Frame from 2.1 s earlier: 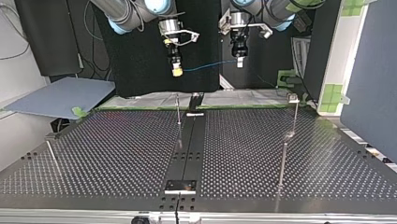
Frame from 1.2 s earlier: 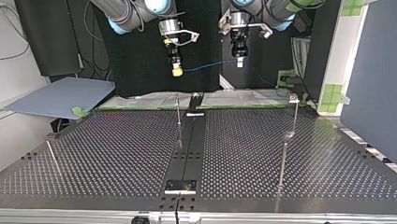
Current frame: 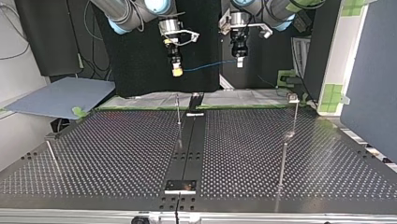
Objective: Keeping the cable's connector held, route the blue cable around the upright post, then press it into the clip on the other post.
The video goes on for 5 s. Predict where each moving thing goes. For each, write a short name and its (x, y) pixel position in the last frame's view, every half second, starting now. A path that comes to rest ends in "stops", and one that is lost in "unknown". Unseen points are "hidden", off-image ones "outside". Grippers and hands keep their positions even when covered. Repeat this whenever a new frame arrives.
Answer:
blue cable: (228, 62) (228, 62) (228, 62) (228, 62) (228, 62) (229, 62) (230, 60) (230, 60) (230, 61) (231, 65) (231, 72)
robot's right gripper: (177, 71) (177, 71) (177, 71) (177, 71) (177, 71) (178, 71) (181, 69) (181, 69) (181, 70) (185, 82) (182, 98)

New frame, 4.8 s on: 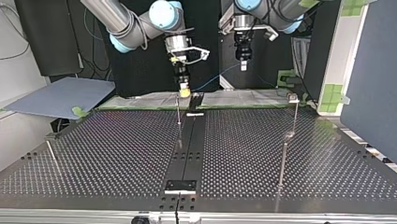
blue cable: (231, 69) (232, 77) (235, 88) (239, 88) (241, 88) (245, 91) (251, 98) (256, 105) (262, 112) (263, 121) (265, 131)
robot's left gripper: (243, 68) (248, 72) (252, 80) (264, 86) (273, 92) (283, 102) (289, 110) (298, 123) (312, 138) (317, 152) (320, 164)
robot's right gripper: (185, 92) (181, 107) (180, 112) (178, 106) (177, 98) (177, 93) (173, 98) (176, 100) (183, 110) (184, 123) (194, 134)

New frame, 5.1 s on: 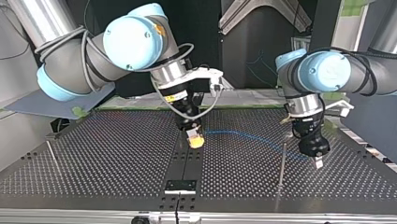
blue cable: (265, 132) (264, 133) (263, 134) (262, 135) (261, 135) (261, 134) (262, 133) (260, 131) (259, 130) (258, 128) (257, 126)
robot's left gripper: (319, 165) (323, 170) (316, 171) (308, 167) (301, 166) (299, 164) (299, 160) (291, 158) stops
robot's right gripper: (196, 135) (202, 139) (206, 140) (204, 138) (202, 134) (205, 129) (205, 124) (205, 116) (202, 111) (202, 102) (199, 90)

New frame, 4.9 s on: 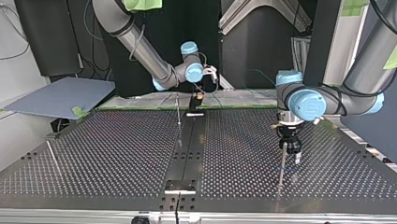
blue cable: (257, 126) (255, 125) (252, 125) (251, 124) stops
robot's left gripper: (291, 158) (291, 158) (291, 158) (291, 157) (291, 156) (285, 150) (284, 149) (282, 145) (278, 136) (274, 140) (282, 141)
robot's right gripper: (200, 93) (192, 86) (176, 85) (172, 83) (167, 89) (165, 91) (166, 87) (165, 78) stops

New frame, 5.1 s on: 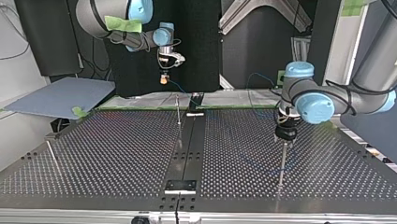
robot's left gripper: (285, 142) (295, 141) (310, 144) (293, 144) (292, 145) (299, 147) (303, 149) (294, 149) (294, 142) (298, 142) (304, 136)

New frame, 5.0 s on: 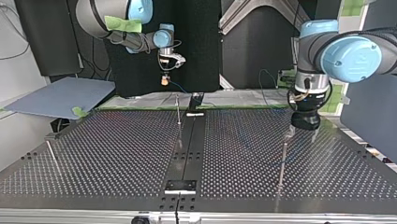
robot's left gripper: (304, 136) (307, 130) (296, 127) (298, 125) (297, 139) (292, 138) (287, 139) (294, 139) (292, 138) (293, 137) (294, 133)

